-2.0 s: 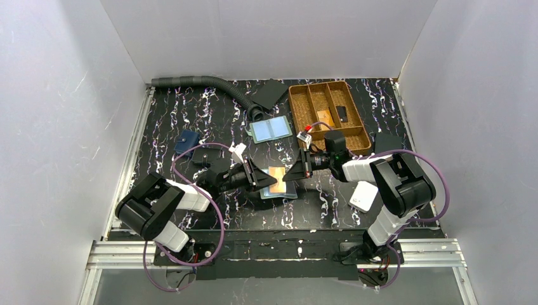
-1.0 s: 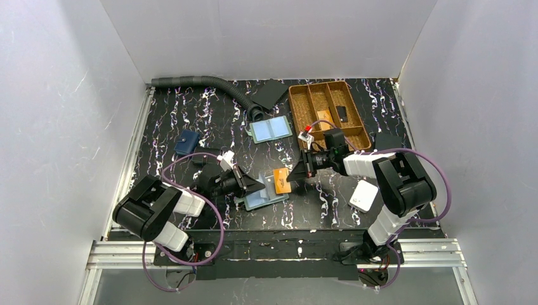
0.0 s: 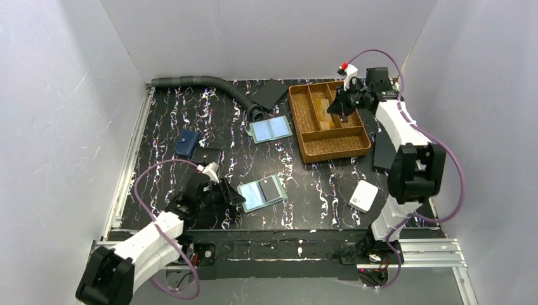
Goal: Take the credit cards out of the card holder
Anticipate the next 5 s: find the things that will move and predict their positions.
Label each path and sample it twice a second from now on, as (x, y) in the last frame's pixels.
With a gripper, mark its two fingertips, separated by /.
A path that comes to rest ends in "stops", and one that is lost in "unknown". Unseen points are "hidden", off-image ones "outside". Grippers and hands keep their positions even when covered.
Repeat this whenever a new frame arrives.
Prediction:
left gripper: (245, 198)/(243, 201) (247, 192)/(234, 203) (252, 192)/(235, 204) (258, 192)/(239, 204) (263, 191)/(245, 201) (268, 189)/(251, 198) (269, 190)/(248, 201) (269, 190)/(248, 201) (269, 190)/(249, 201) (268, 191)/(252, 200) (266, 192)/(254, 200)
right gripper: (327, 110)/(329, 112) (327, 114)/(330, 118) (324, 124)/(328, 128) (315, 137)/(319, 141) (298, 155)/(301, 159) (282, 174)/(284, 177) (280, 177)/(282, 180) (278, 180)/(280, 183) (276, 182)/(279, 185) (275, 186)/(277, 189) (275, 187)/(277, 190)

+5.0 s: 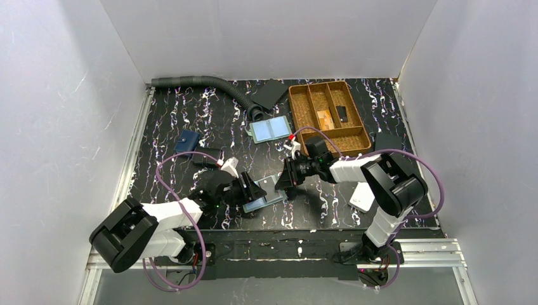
left gripper: (266, 192)/(254, 200) (266, 193)/(255, 200) (264, 194)/(256, 199) (262, 193)/(257, 197) (264, 193)/(262, 196) (267, 194)/(266, 197) stops
right gripper: (275, 187)/(277, 190) (273, 187)/(275, 190) (271, 188)/(274, 190) (271, 188)/(274, 190) (277, 176)/(279, 179) (274, 181)/(277, 184) stops

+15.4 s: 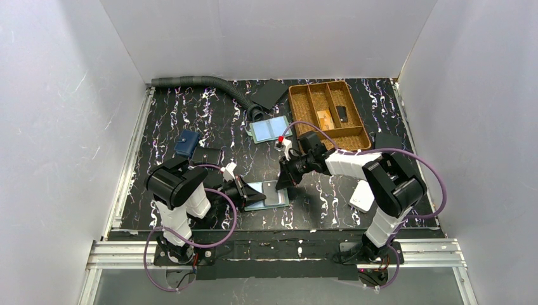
black credit card: (270, 193) (270, 193) (270, 193) (270, 193) (270, 193) (268, 193) (266, 193) (265, 193) (264, 193) (260, 190) (254, 185)
left gripper: (266, 196)/(265, 199) (266, 196)/(265, 199) (266, 196)/(265, 199) (266, 196)/(264, 199) (265, 196)/(264, 199) (263, 196)/(262, 199) (261, 196)/(260, 199) (260, 196)/(259, 198) (259, 195)/(257, 198) (255, 193)/(253, 195) (249, 188)/(247, 191)

